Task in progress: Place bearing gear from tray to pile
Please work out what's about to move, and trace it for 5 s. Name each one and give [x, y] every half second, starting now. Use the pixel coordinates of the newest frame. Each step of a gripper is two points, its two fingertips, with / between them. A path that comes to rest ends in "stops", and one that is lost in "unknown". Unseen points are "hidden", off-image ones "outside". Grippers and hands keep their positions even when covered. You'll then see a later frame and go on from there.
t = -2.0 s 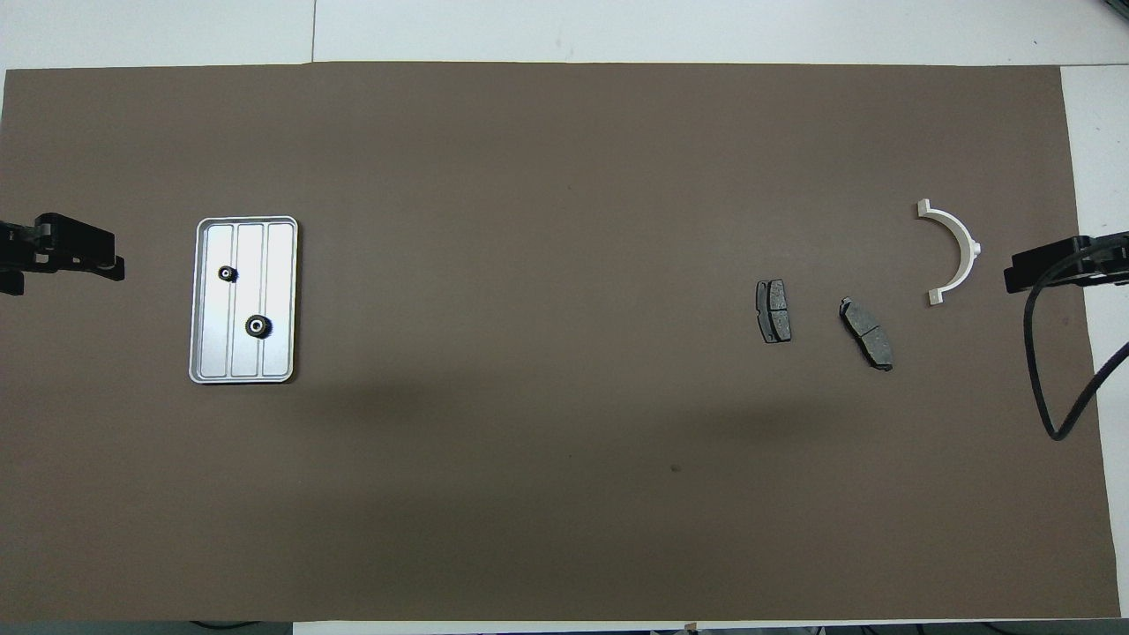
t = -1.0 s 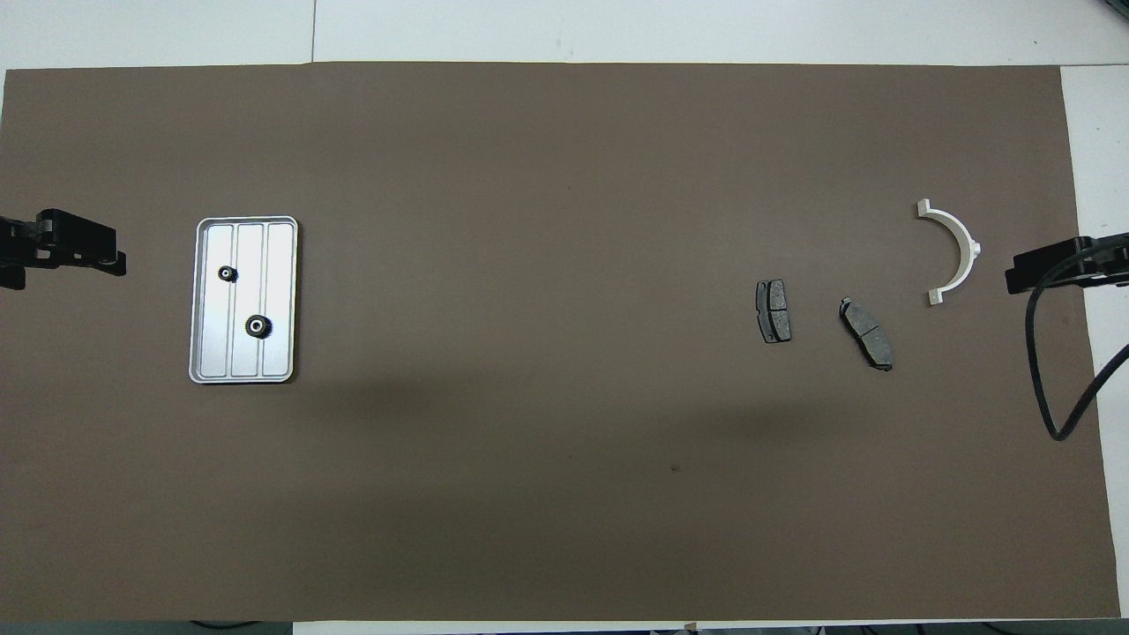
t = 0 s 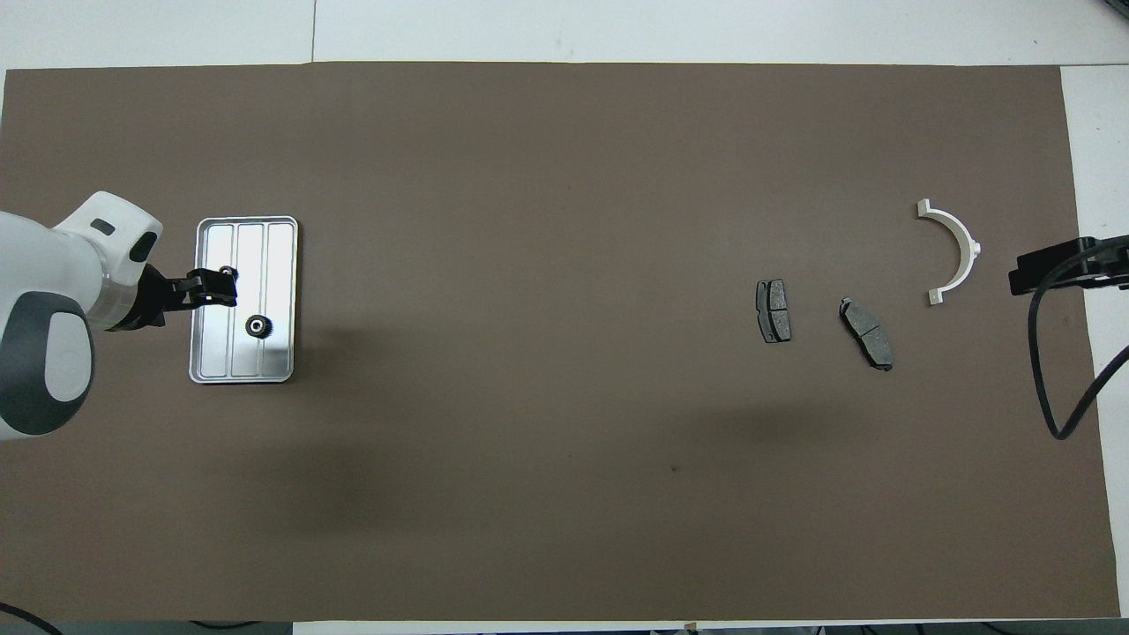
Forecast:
large black bearing gear: [258, 326] [258, 326] [258, 326] [258, 326] [250, 312] [330, 296] hidden hidden hidden [554, 310] [554, 310]
robot's left gripper: [227, 295]/[158, 314] [273, 308]/[219, 329] [280, 307]/[232, 324] [265, 310]/[244, 317] [261, 306]/[239, 314] [317, 270]/[298, 284] [468, 282]/[451, 299] [562, 294]/[546, 310] [556, 291]/[537, 309] [519, 255]/[474, 297] [324, 252]/[260, 280]
robot's right gripper: [1120, 276]/[1019, 282] [1123, 275]/[1021, 280] [1124, 281]/[1022, 283] [1110, 305]/[1010, 303] [1064, 301]/[969, 302] [848, 282]/[773, 293] [755, 300]/[685, 308] [777, 296]/[706, 304] [780, 295]/[708, 303] [782, 294]/[710, 302] [736, 300]/[664, 302]

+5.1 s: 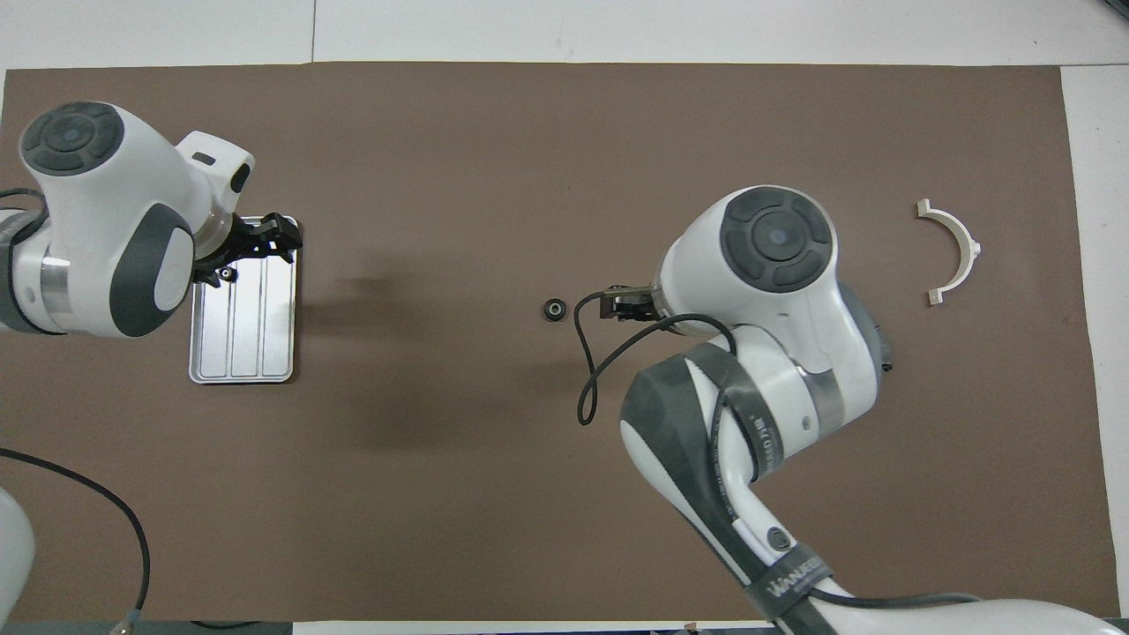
small black bearing gear: [228, 273] [228, 273] [228, 273] [228, 273] [228, 273] [228, 273] [226, 269] [237, 265] [256, 263] [306, 259] [439, 266]
robot's left gripper: [286, 254]/[219, 277] [217, 256]/[169, 267] [228, 257]/[188, 266] [232, 264]/[193, 273] [238, 268]/[204, 277] [231, 269]/[215, 274] [229, 267]/[213, 273] [230, 265]/[214, 271] [250, 259]/[235, 268] [296, 251]/[283, 262] [475, 266]/[463, 279]
robot's right gripper: [700, 311]/[627, 311] [618, 332]/[551, 330] [600, 311]/[538, 308] [601, 312]/[540, 309] [586, 300]/[525, 298] [584, 299]/[523, 296] [587, 306]/[528, 304] [574, 306]/[536, 305] [565, 306]/[541, 305] [632, 274]/[607, 274] [754, 236]/[728, 239]

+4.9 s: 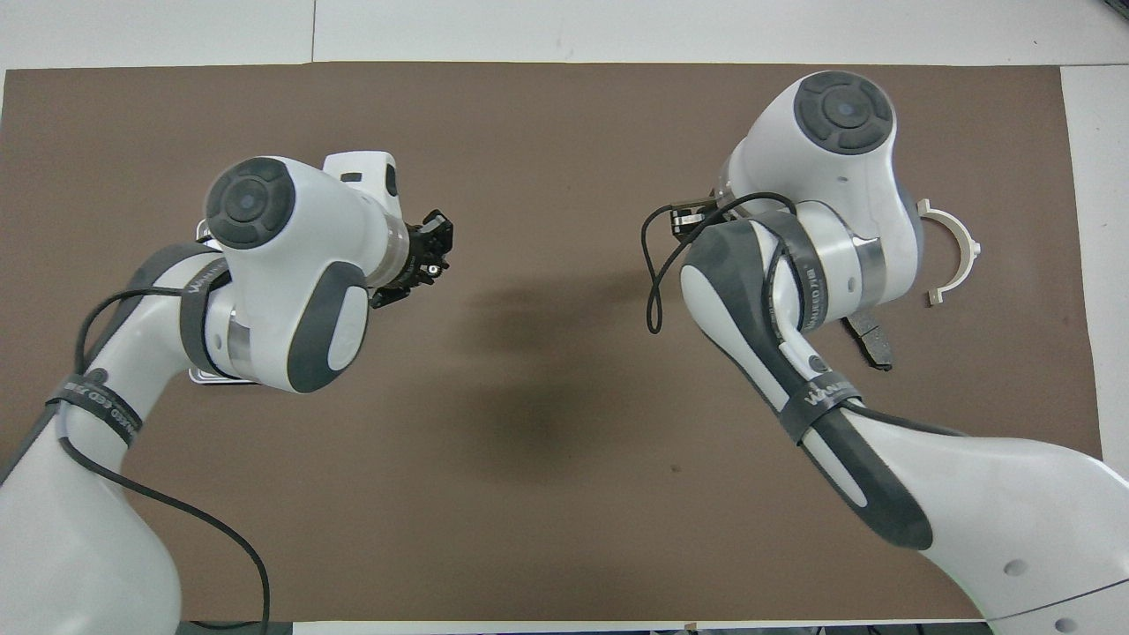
small black bearing gear: [439, 266] hidden hidden hidden hidden hidden hidden [575, 305] hidden hidden hidden
robot's left gripper: [448, 261]/[436, 274] [555, 266]/[544, 278] [575, 280]/[563, 292] [588, 289]/[577, 301] [586, 290]/[574, 301] [584, 294]/[570, 307] [575, 262]/[534, 303] [399, 196]/[342, 249] [197, 225]/[113, 265] [82, 280]/outside [105, 279]/[12, 304]
robot's right gripper: [730, 237]/[704, 239] [817, 248]/[793, 253] [850, 260]/[828, 267] [866, 260]/[845, 269] [878, 259]/[858, 268] [884, 258]/[848, 273] [878, 258]/[819, 276] [825, 256]/[758, 268] [668, 301]/[598, 303] [617, 298]/[552, 297] [613, 287]/[556, 285]

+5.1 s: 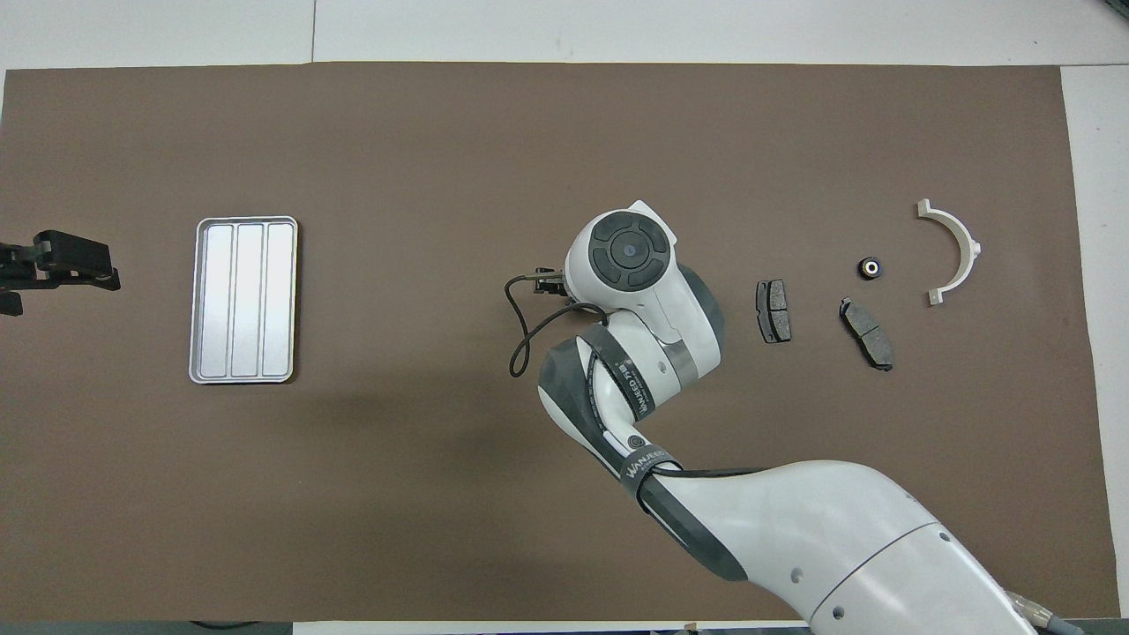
robot's right gripper: [612, 288]/[557, 286] [606, 295]/[551, 294] [605, 303]/[551, 303] [583, 304]/[562, 304] [595, 303]/[576, 303] [672, 258]/[651, 259] [755, 232]/[734, 236] [819, 229]/[800, 236] [817, 263]/[799, 269] [819, 277]/[802, 284] [828, 274]/[811, 281]

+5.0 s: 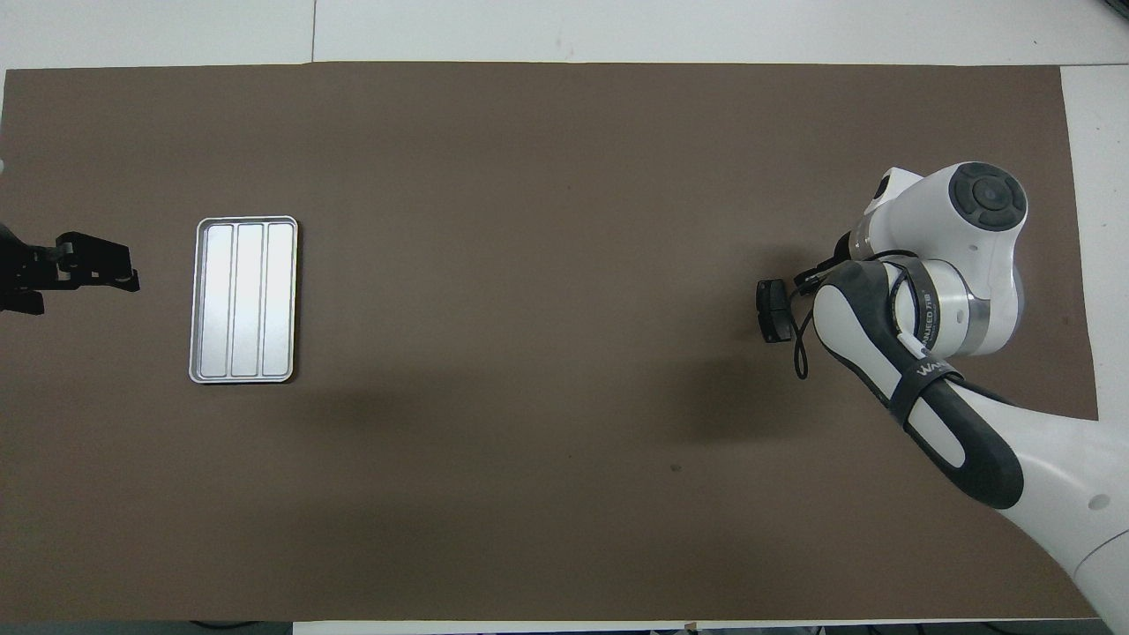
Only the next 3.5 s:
robot's right gripper: [828, 274]/[811, 281] [842, 266]/[799, 283] [870, 231]/[806, 249] [985, 216]/[903, 233] [1072, 256]/[977, 263] [1093, 253]/[993, 263] [1111, 271]/[1010, 280] [1109, 286]/[1009, 294]

